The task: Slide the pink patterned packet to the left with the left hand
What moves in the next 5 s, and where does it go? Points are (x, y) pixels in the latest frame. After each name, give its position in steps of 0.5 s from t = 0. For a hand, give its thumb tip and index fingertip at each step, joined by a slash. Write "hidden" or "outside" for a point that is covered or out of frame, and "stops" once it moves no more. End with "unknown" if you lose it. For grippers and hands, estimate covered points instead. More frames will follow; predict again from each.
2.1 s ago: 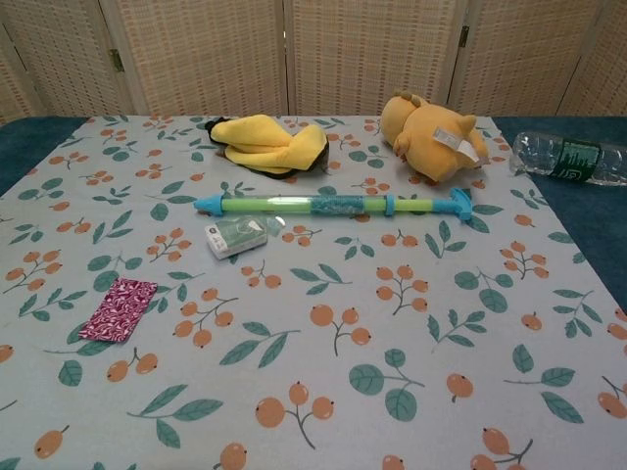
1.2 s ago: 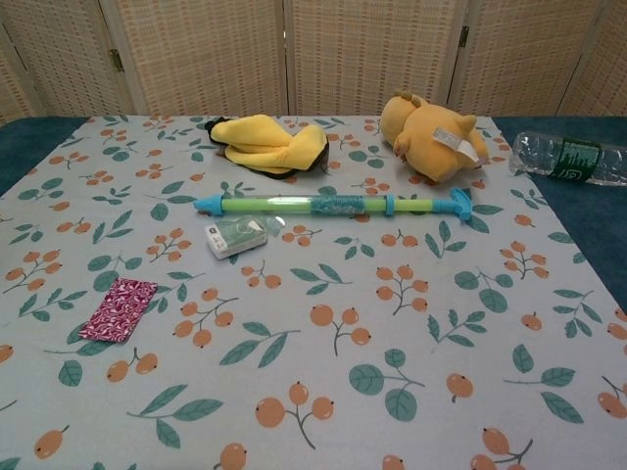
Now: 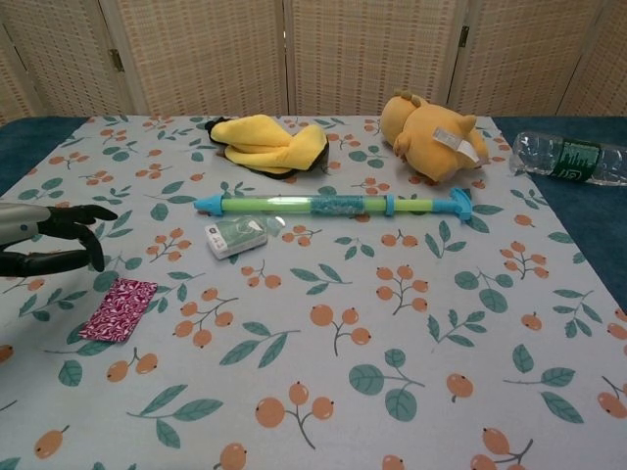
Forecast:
pink patterned card: (119, 309) (119, 309) (117, 310) (108, 310) (89, 305) (88, 305) (71, 306) (42, 308) (33, 309) (9, 307) (8, 305)
pink patterned card: hidden hidden hidden (114, 311) (106, 308) (105, 309) (89, 309) (67, 308) stops
left robot hand: (91, 257)/(100, 269) (114, 282)/(120, 292) (132, 300)/(136, 306) (110, 295)/(114, 303) (67, 274)/(73, 286) (112, 289)/(116, 299) (102, 295)/(105, 306) (68, 293)/(71, 306) (58, 296)/(62, 308) (24, 295)/(28, 311) (27, 295)/(41, 289)

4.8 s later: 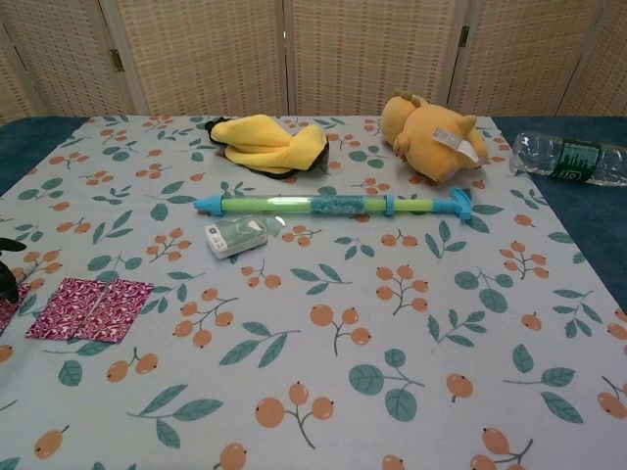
pink patterned card: (115, 310) (115, 310) (115, 310) (115, 310) (115, 310) (114, 307) (110, 290) (69, 276) (5, 276) (6, 289) (8, 298)
left robot hand: (6, 285)/(15, 302) (60, 310)/(81, 270) (90, 326)/(125, 269) (92, 337)/(130, 276) (96, 343)/(134, 277) (97, 341)/(131, 277) (89, 320)/(119, 262) (51, 301)/(69, 250) outside outside outside

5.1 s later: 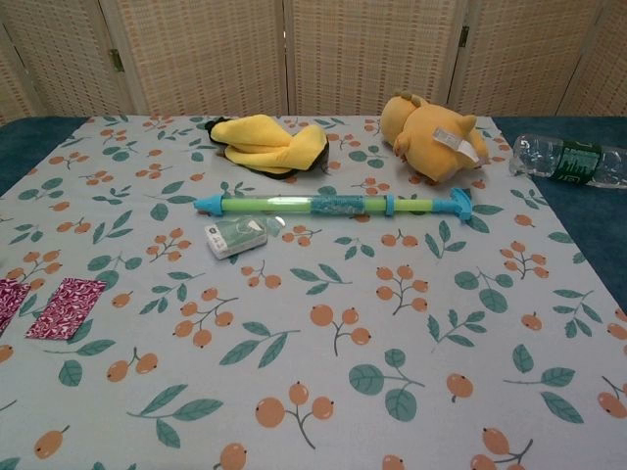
pink patterned card: (67, 308) (67, 308) (67, 308) (67, 308) (67, 308) (67, 308) (68, 306) (53, 293) (8, 289) (7, 296) (8, 299)
clear plastic bottle with green label: (572, 162) (572, 163) (572, 164) (572, 169) (572, 171) (573, 175) (573, 185) (573, 191) stops
left robot hand: outside outside (0, 339)/(1, 274) (0, 330)/(23, 262) (38, 340)/(76, 271) (50, 342)/(87, 277) (51, 337)/(85, 276) (42, 320)/(72, 266) outside outside outside

